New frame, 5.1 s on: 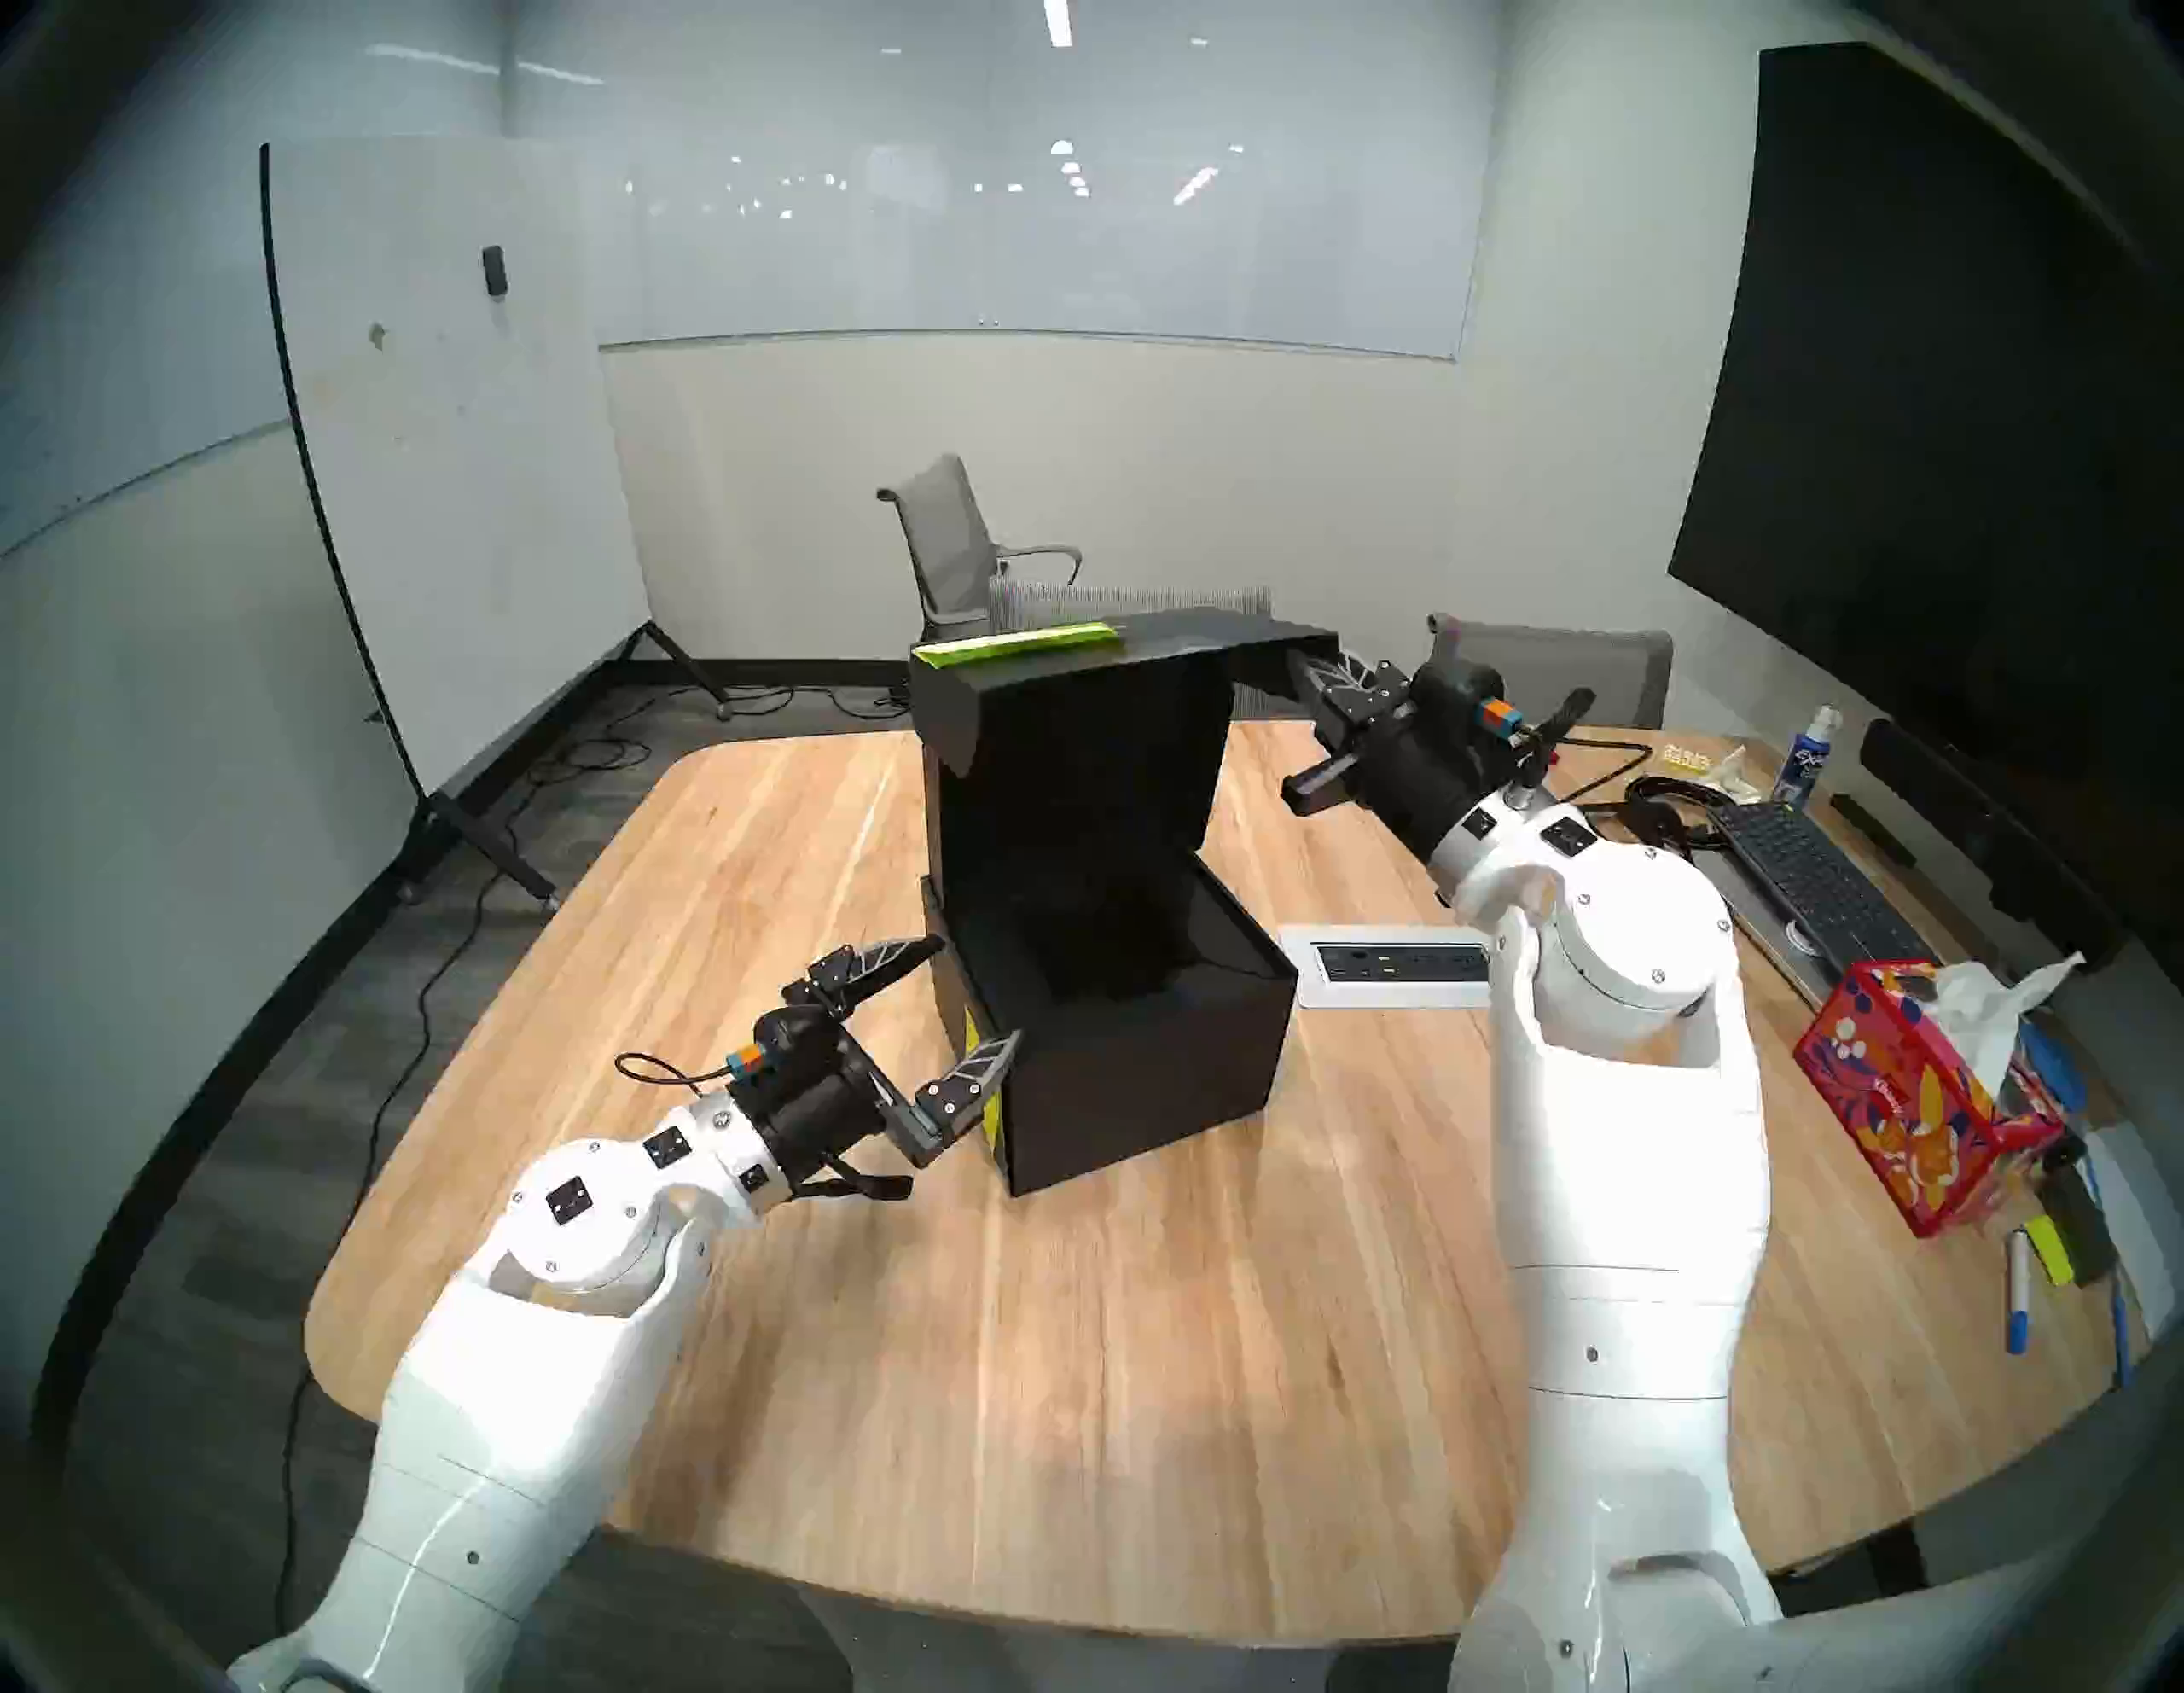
black cardboard box with hinged lid: (1102, 894) (1106, 864) (1099, 843) (1089, 845) (1079, 846) (1074, 848) (1072, 851) (1075, 873) (1082, 923) (1089, 962) (1089, 962)
robot's left gripper: (949, 940)/(1024, 1013) (951, 941)/(1027, 1013) (955, 942)/(1030, 1015) (962, 944)/(1037, 1018) (968, 944)/(1042, 1018) (972, 945)/(1044, 1019) (982, 949)/(1049, 1020) (1006, 961)/(1062, 1018) (1020, 971)/(1062, 1015) (1028, 981)/(1059, 1016) (966, 936)/(1041, 1019)
robot's right gripper: (1296, 642)/(1292, 644) (1299, 576)/(1295, 578) (1276, 534)/(1272, 536) (1238, 517)/(1234, 518) (1197, 518)/(1194, 520) (1164, 551)/(1161, 552) (1160, 560)/(1156, 562) (1170, 515)/(1167, 517) (1249, 473)/(1156, 523) (1330, 528)/(1234, 578) (1412, 599)/(1310, 646)

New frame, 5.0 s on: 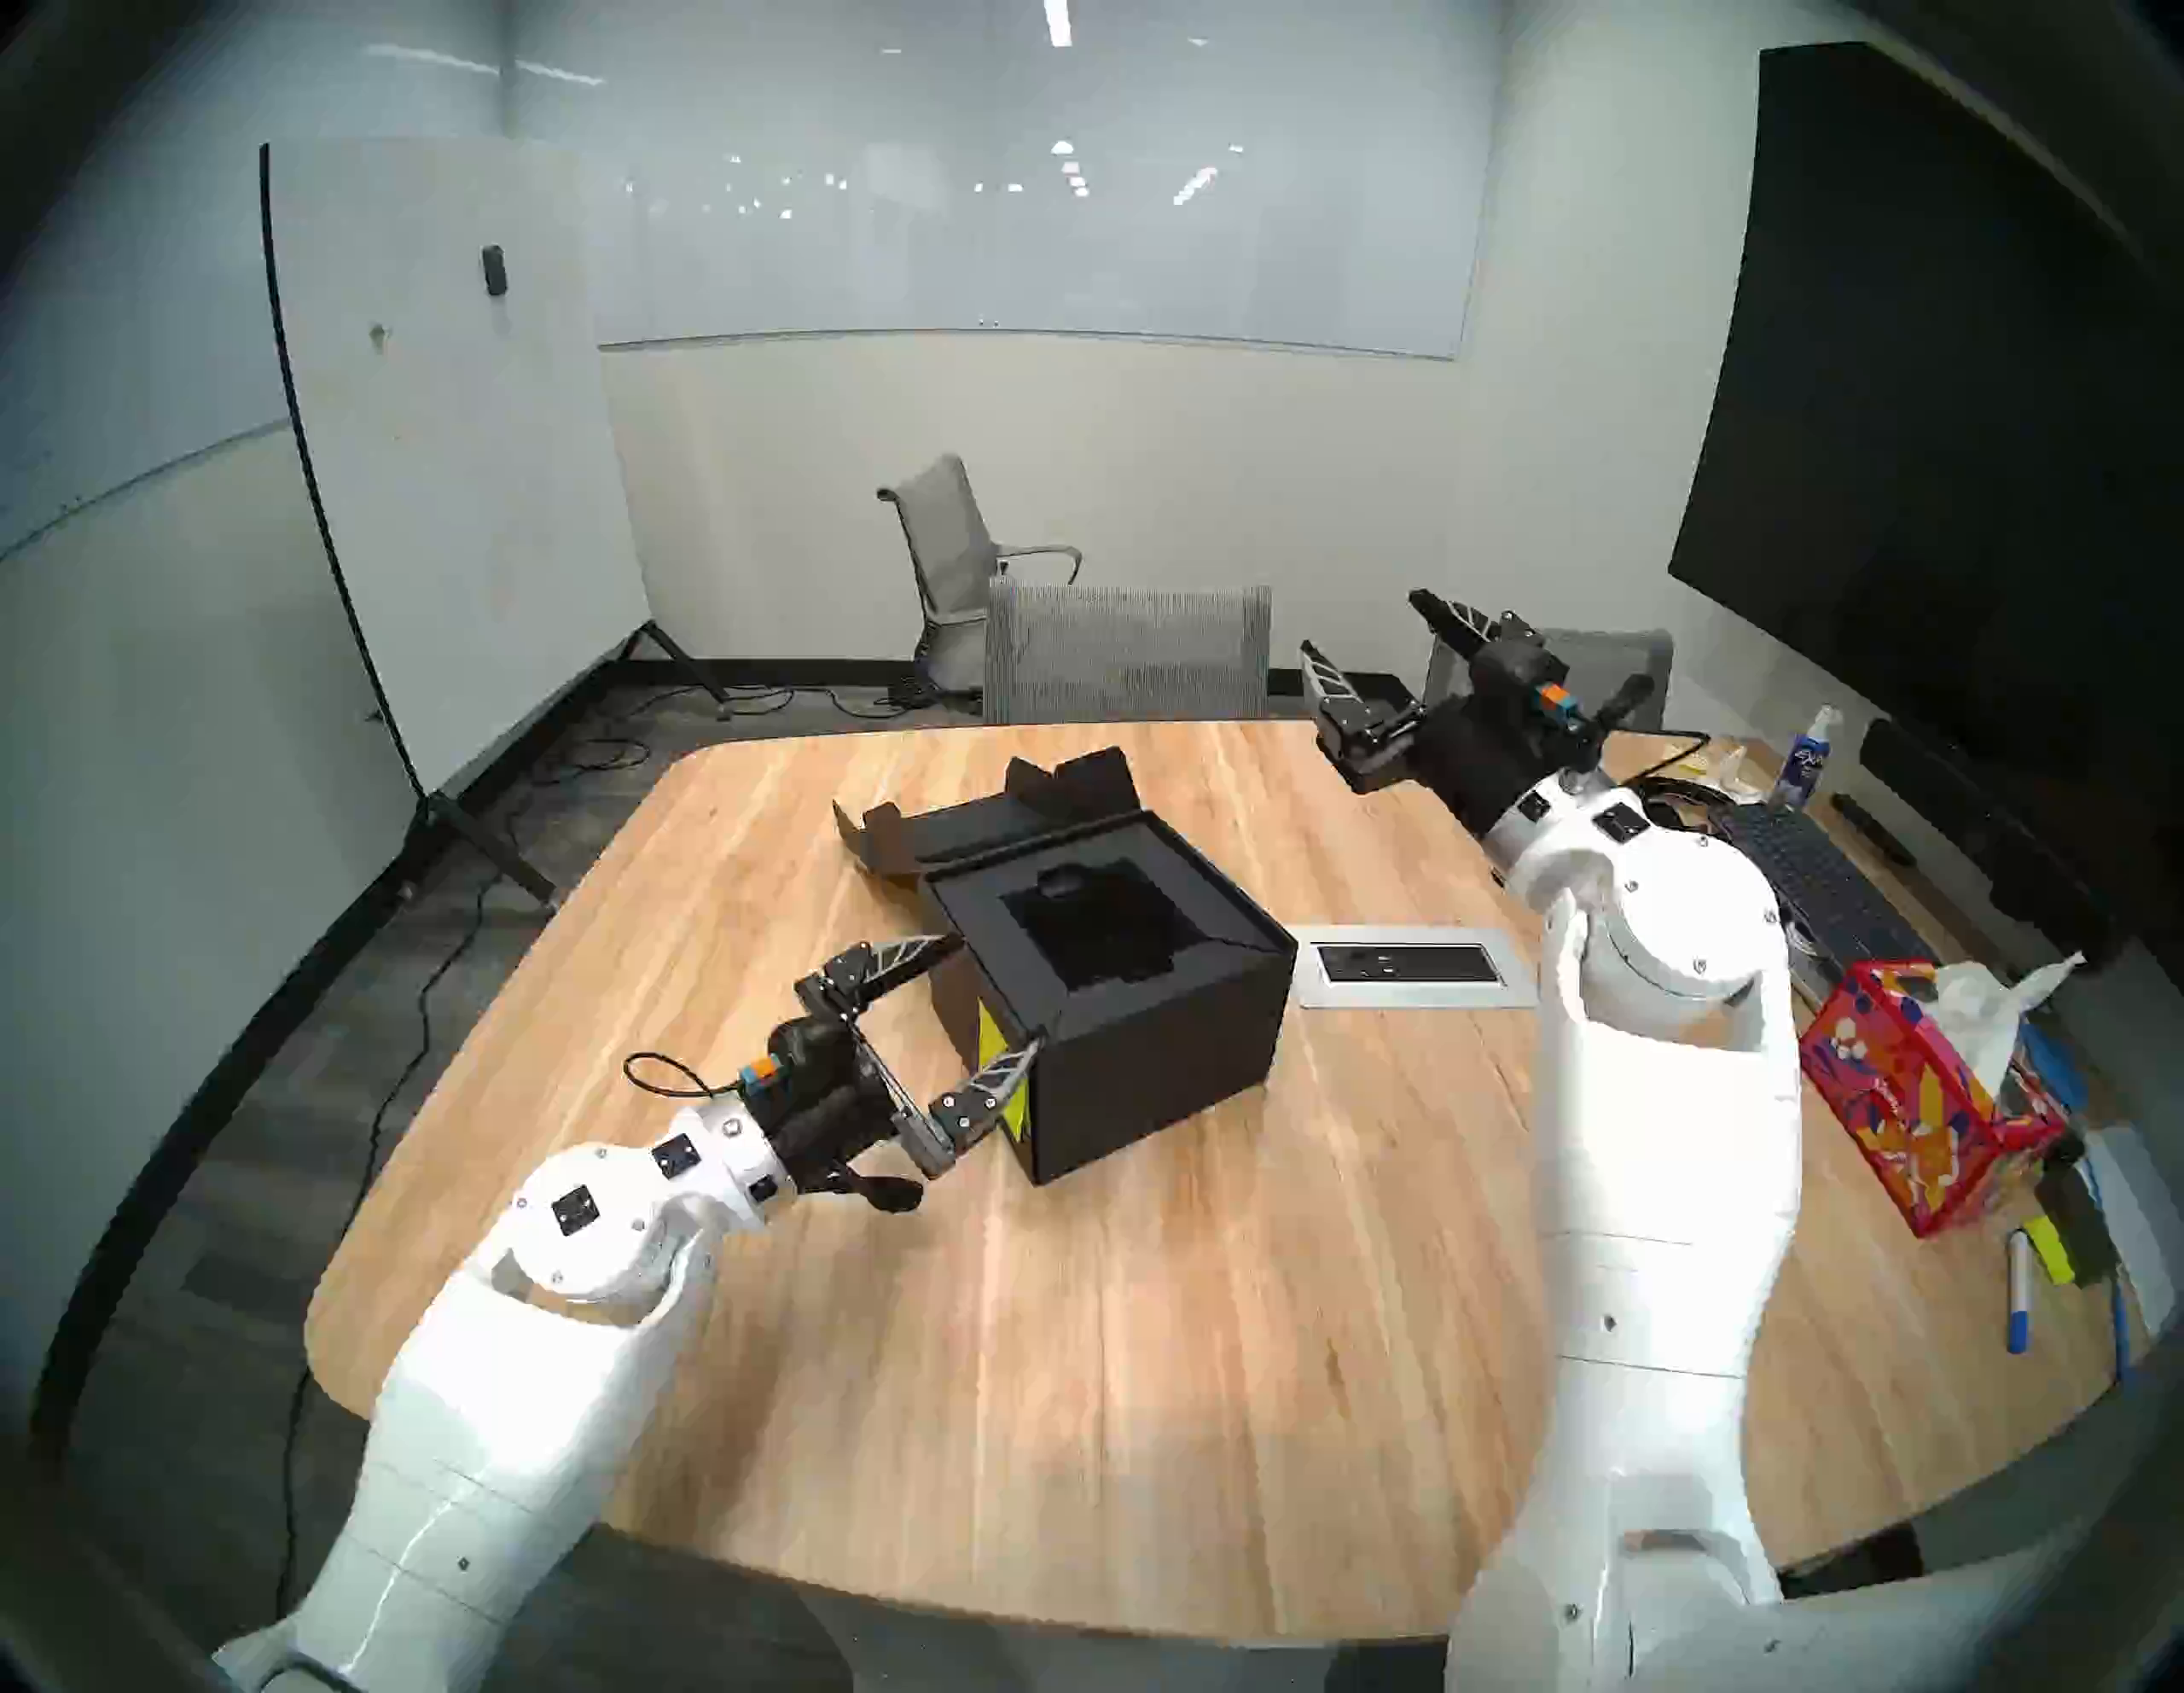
robot's left gripper: (966, 936)/(1041, 1019) (823, 879)/(910, 955) (730, 938)/(817, 1013) (687, 918)/(777, 986) (695, 910)/(785, 977) (696, 921)/(784, 992) (678, 951)/(765, 1021) (675, 931)/(767, 1005) (694, 929)/(794, 999) (638, 983)/(733, 1049) (615, 1001)/(709, 1070)
robot's right gripper: (1412, 599)/(1310, 646) (1471, 695)/(1368, 738) (1537, 767)/(1435, 807) (1573, 825)/(1471, 868) (1625, 883)/(1526, 922) (1661, 904)/(1560, 940) (1666, 929)/(1566, 964) (1659, 963)/(1564, 995) (1663, 957)/(1574, 998) (1678, 941)/(1581, 981) (1699, 970)/(1600, 1006)

